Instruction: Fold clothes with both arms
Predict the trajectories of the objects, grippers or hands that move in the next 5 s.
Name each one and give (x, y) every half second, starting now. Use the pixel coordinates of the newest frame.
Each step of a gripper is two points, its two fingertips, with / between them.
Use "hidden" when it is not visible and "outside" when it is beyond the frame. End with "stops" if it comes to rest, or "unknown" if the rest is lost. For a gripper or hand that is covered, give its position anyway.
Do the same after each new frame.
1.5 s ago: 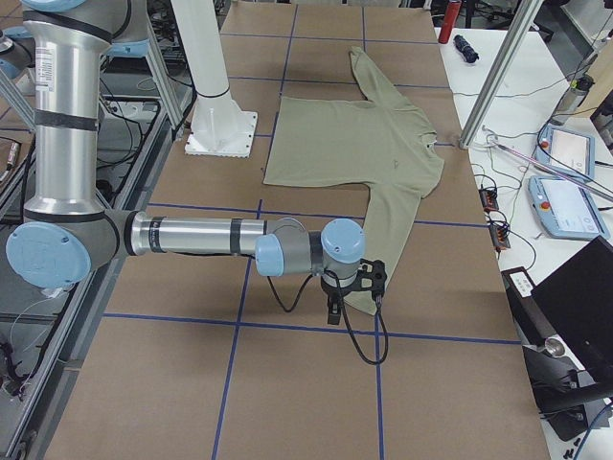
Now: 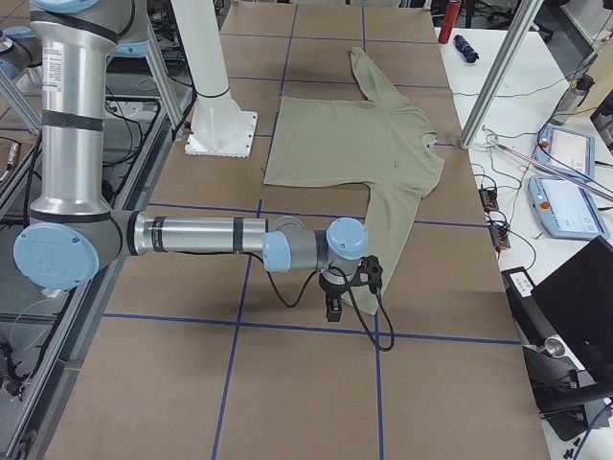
robot's right gripper: (328, 284)/(330, 315) (338, 270)/(342, 300) (361, 273)/(365, 302) (369, 285)/(367, 313) (373, 297)/(368, 320) (377, 297)/(371, 319) (375, 297)/(369, 317) (373, 301)/(369, 314) (371, 307)/(371, 307) (383, 268)/(383, 269) (391, 169)/(391, 170)

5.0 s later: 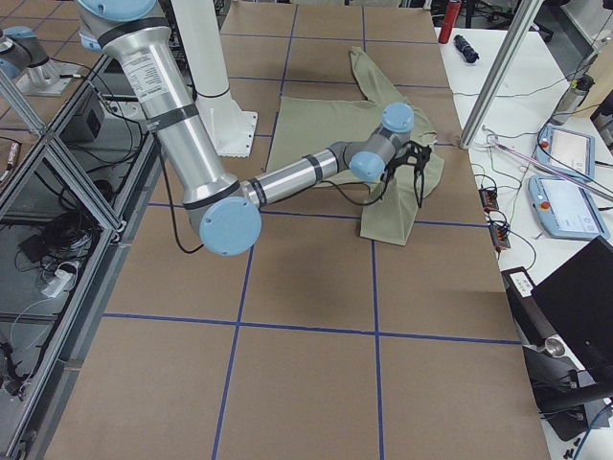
robot's left gripper: (351, 2)/(346, 7) (351, 3)/(346, 7) (350, 3)/(346, 7) (350, 3)/(346, 7) (350, 3)/(345, 7) (349, 3)/(344, 8) (348, 3)/(344, 8) (347, 11)/(344, 15) (358, 21)/(355, 27) (360, 38)/(359, 44) (358, 44)/(358, 49)
robot's right gripper: (391, 176)/(390, 177) (401, 104)/(401, 104) (393, 98)/(393, 99) (388, 93)/(388, 94) (387, 92)/(387, 92) (388, 93)/(388, 94) (388, 94)/(388, 95) (390, 77)/(384, 92) (386, 82)/(378, 101) (377, 99)/(369, 119) (374, 104)/(366, 124)

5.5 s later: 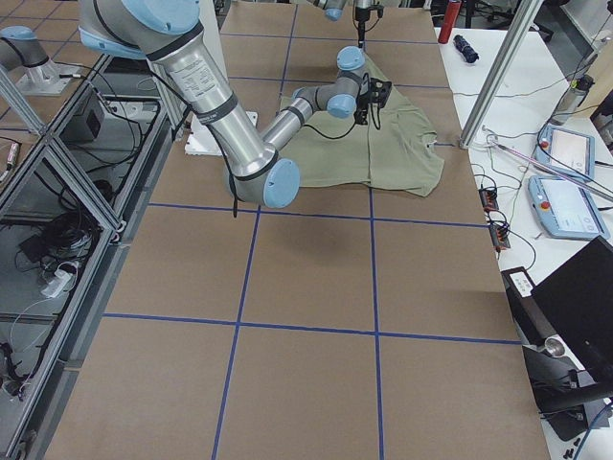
robot's left gripper: (359, 45)/(359, 49) (359, 48)/(359, 51) (358, 50)/(358, 52) (359, 49)/(359, 49) (373, 50)/(373, 50) (382, 82)/(382, 82) (392, 118)/(392, 118) (374, 145)/(374, 145) (364, 153)/(369, 152) (364, 134)/(369, 132) (372, 107)/(376, 106)
robot's right gripper: (374, 104)/(366, 124) (374, 104)/(366, 124) (374, 104)/(366, 124) (374, 102)/(365, 122) (371, 114)/(362, 136) (370, 131)/(361, 153) (369, 134)/(359, 157) (371, 136)/(360, 159) (369, 140)/(358, 163) (357, 148)/(346, 169) (324, 150)/(313, 169)

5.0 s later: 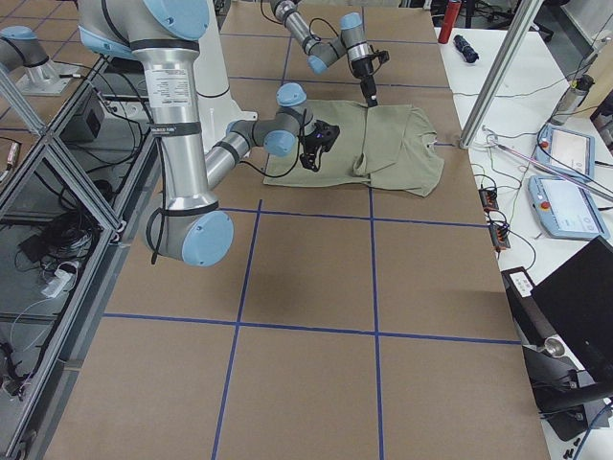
robot's left gripper: (372, 108)/(375, 107) (376, 96)/(379, 96) (376, 96)/(379, 95) (376, 96)/(379, 96) (375, 96)/(379, 96) (374, 96)/(377, 95) (358, 87)/(361, 88) (320, 83)/(324, 88) (292, 95)/(296, 101) (286, 96)/(290, 103) (285, 98)/(287, 103)
robot's right gripper: (327, 150)/(315, 169) (301, 155)/(288, 172) (284, 166)/(272, 181) (278, 171)/(265, 185) (275, 176)/(267, 184) (270, 180)/(269, 180) (269, 174)/(269, 174) stops

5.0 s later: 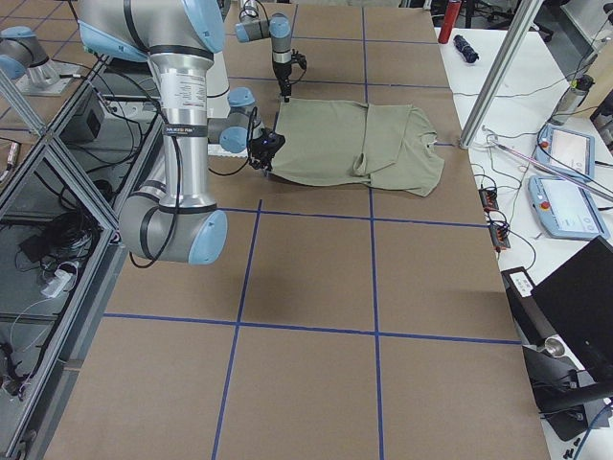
olive green long-sleeve shirt: (354, 146) (354, 146) (344, 142) (348, 142) (356, 144) (364, 144) (370, 144) stops
robot's left gripper: (285, 98)/(287, 103) (282, 101)/(282, 101) (269, 91)/(269, 91) (263, 77)/(263, 77) (303, 74)/(303, 74) (343, 78)/(343, 78) (358, 75)/(359, 75) (374, 85)/(374, 85) (380, 86)/(380, 86) (381, 89)/(381, 89) (385, 87)/(386, 88)
robot's right gripper: (270, 170)/(270, 171) (271, 170)/(270, 170) (263, 164)/(263, 164) (260, 155)/(259, 155) (302, 156)/(301, 157) (354, 161)/(354, 161) (377, 163)/(377, 163) (393, 173)/(393, 173) (399, 177)/(399, 178) (404, 175)/(402, 179) (413, 177)/(410, 182)

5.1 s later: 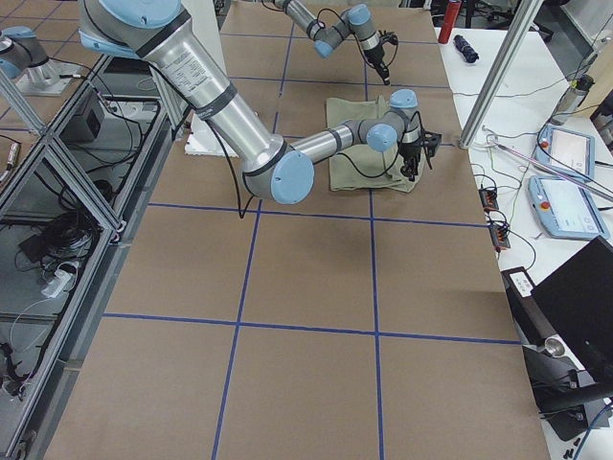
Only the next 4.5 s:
olive green long-sleeve shirt: (374, 145) (374, 145) (374, 145) (374, 145) (374, 145) (374, 145) (374, 145) (370, 147) (354, 152) (324, 159)
robot's left gripper: (387, 85)/(388, 86) (390, 81)/(391, 82) (389, 80)/(391, 82) (389, 80)/(391, 82) (389, 80)/(391, 82) (389, 80)/(391, 82) (389, 80)/(391, 82) (389, 80)/(391, 81) (378, 78)/(380, 79) (365, 79)/(368, 80)
robot's right gripper: (414, 175)/(412, 181) (386, 165)/(381, 175) (360, 170)/(350, 182) (351, 174)/(342, 186) (340, 177)/(331, 190) (336, 180)/(328, 191) (333, 187)/(332, 187) (332, 183)/(332, 183) (299, 175)/(299, 175) (249, 163)/(249, 164)

